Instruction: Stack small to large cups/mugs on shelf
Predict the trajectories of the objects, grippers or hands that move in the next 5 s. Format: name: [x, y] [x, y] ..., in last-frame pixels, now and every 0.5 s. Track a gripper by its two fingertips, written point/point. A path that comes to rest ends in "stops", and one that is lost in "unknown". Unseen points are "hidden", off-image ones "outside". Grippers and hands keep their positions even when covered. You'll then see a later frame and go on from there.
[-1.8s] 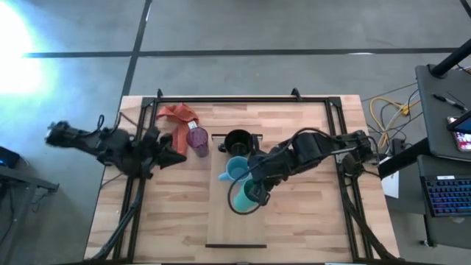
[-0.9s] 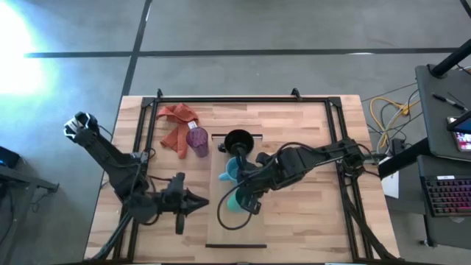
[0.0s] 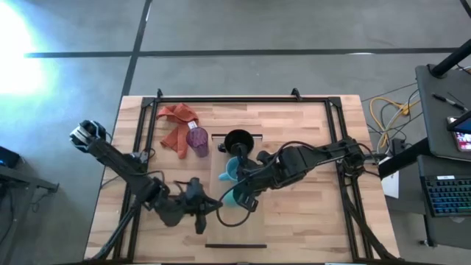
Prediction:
robot's left gripper: [222, 204]/[222, 204] [226, 198]/[226, 198] [227, 197]/[227, 197] [228, 198]/[228, 198] [223, 199]/[223, 199] [221, 198]/[221, 198] [222, 195]/[222, 195] [222, 195]/[222, 195] [196, 154]/[196, 154] [188, 135]/[189, 137] [182, 121]/[187, 128]
robot's right gripper: [244, 185]/[244, 184] [242, 186]/[242, 185] [241, 186]/[242, 185] [239, 188]/[243, 182] [246, 174]/[250, 168] [257, 204]/[259, 200] [250, 202]/[251, 200] [254, 202]/[255, 200] [265, 189]/[269, 183] stops

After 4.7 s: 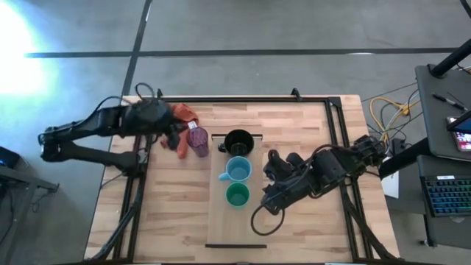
purple textured tumbler: [198, 141] [198, 141] [196, 142] [190, 144] [179, 181] [196, 221] [217, 230] [229, 230] [230, 230] [230, 230] [236, 225]
robot's left gripper: [184, 121]/[188, 126] [188, 124]/[192, 130] [191, 127]/[195, 134] [187, 135]/[187, 135] [174, 170]/[174, 170] [191, 207]/[191, 207] [213, 213]/[213, 213] [223, 215]/[223, 215] [226, 213]/[226, 213] [231, 212]/[232, 216] [233, 209]/[235, 217]
robot's right gripper: [264, 189]/[270, 179] [264, 189]/[271, 180] [264, 189]/[271, 180] [264, 189]/[271, 180] [267, 189]/[272, 182] [275, 206]/[280, 198] [264, 230]/[268, 224] [256, 236]/[259, 230] [251, 238]/[251, 238] stops

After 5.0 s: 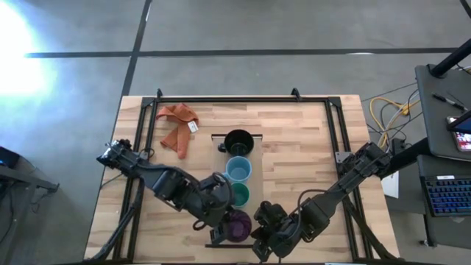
robot's left gripper: [233, 209]/[235, 217] [232, 203]/[234, 211] [207, 211]/[204, 222] [189, 168]/[185, 178] [179, 147]/[178, 154] [185, 151]/[185, 155] [179, 138]/[181, 141] stops
robot's right gripper: [251, 236]/[251, 236] [251, 235]/[251, 235] [288, 209]/[288, 209] [299, 192]/[299, 192] [299, 162]/[299, 162] [302, 160]/[302, 160] [300, 162]/[300, 162] [297, 165]/[297, 165] stops

